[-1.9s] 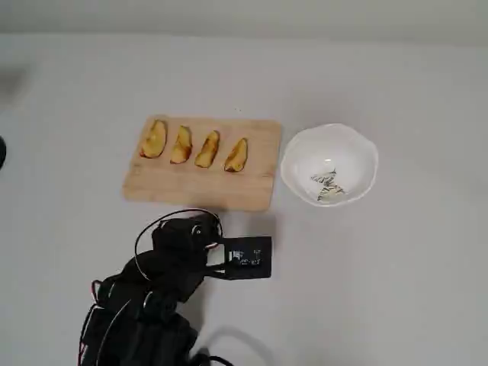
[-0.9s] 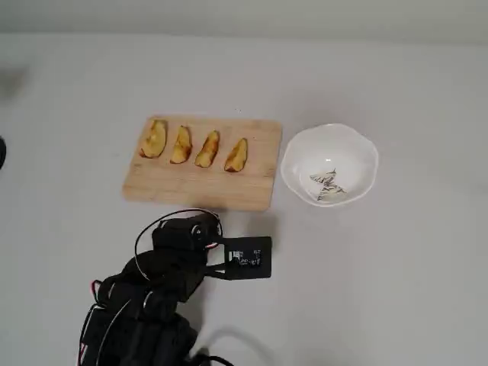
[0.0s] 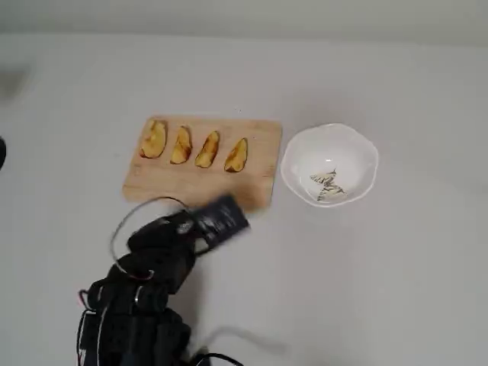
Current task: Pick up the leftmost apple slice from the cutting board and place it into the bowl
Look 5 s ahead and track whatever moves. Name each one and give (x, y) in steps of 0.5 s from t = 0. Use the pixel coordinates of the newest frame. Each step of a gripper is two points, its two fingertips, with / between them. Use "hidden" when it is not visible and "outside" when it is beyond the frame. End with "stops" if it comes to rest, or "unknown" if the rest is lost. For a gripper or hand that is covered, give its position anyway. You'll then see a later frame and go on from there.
apple slice: (154, 139) (154, 139) (154, 139) (155, 139) (158, 140) (241, 136) (325, 132) (341, 171) (333, 181) stops
black robot gripper: (188, 232)/(181, 233) (160, 188)/(154, 195) (161, 156)/(149, 156) (164, 147)/(144, 143) (167, 148)/(149, 143) (246, 145)/(236, 134) (325, 142)/(323, 125) (335, 157)/(340, 131) (207, 94)/(209, 79) (98, 165)/(91, 159) outside

